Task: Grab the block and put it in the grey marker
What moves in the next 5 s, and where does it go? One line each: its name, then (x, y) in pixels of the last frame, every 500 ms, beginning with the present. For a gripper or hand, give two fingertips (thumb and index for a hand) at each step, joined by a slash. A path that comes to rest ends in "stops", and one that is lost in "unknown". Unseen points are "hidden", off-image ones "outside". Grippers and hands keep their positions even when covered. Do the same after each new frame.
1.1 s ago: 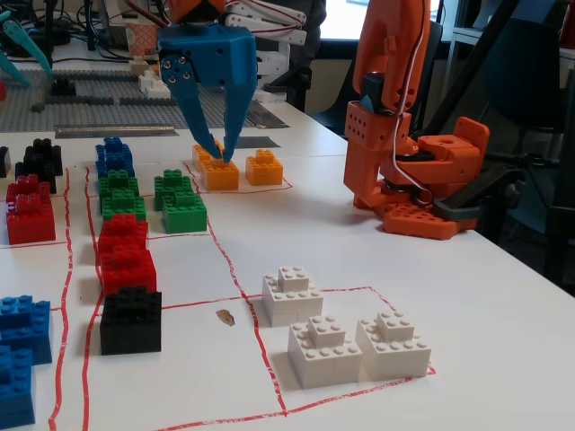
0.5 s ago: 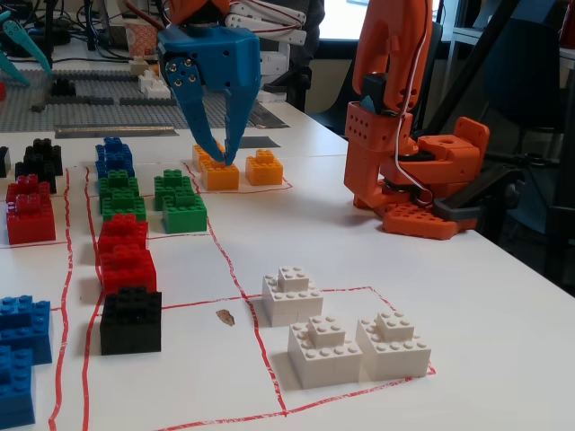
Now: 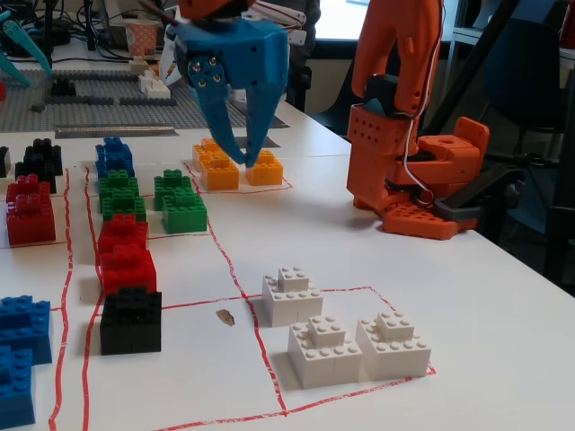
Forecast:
black block: (131, 321) (131, 321) (131, 321) (131, 321) (132, 321) (133, 321) (137, 321) (155, 321) (169, 293) (167, 189) (165, 85)
gripper: (253, 175)/(253, 175) (293, 202)/(293, 202) (249, 226)/(247, 224) (197, 240)/(191, 225) (198, 269)/(192, 248) (196, 315)/(190, 286) (187, 330)/(184, 300) (182, 331)/(179, 310) (195, 302)/(189, 283) (155, 157)/(152, 147) (187, 111)/(190, 104)

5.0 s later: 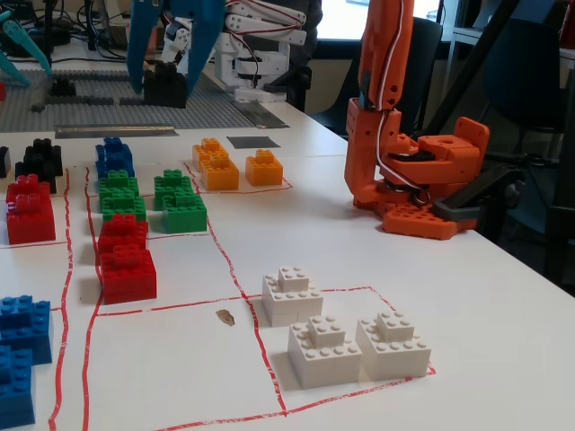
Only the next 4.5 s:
black block: (165, 85) (212, 81) (245, 103) (250, 125) (257, 131) stops
green block: hidden hidden hidden hidden hidden hidden (1, 171) (24, 250) stops
human hand: outside outside outside outside outside outside (9, 171)/(0, 167) (57, 239)/(2, 263) (38, 108)/(2, 110) outside
gripper: (187, 111)/(190, 104) (229, 100)/(234, 95) (257, 116)/(261, 111) (261, 134)/(264, 130) (272, 138)/(275, 132) (270, 123)/(276, 116) (233, 96)/(237, 94) (228, 149)/(228, 149) (226, 171)/(226, 171) (223, 176)/(223, 175)

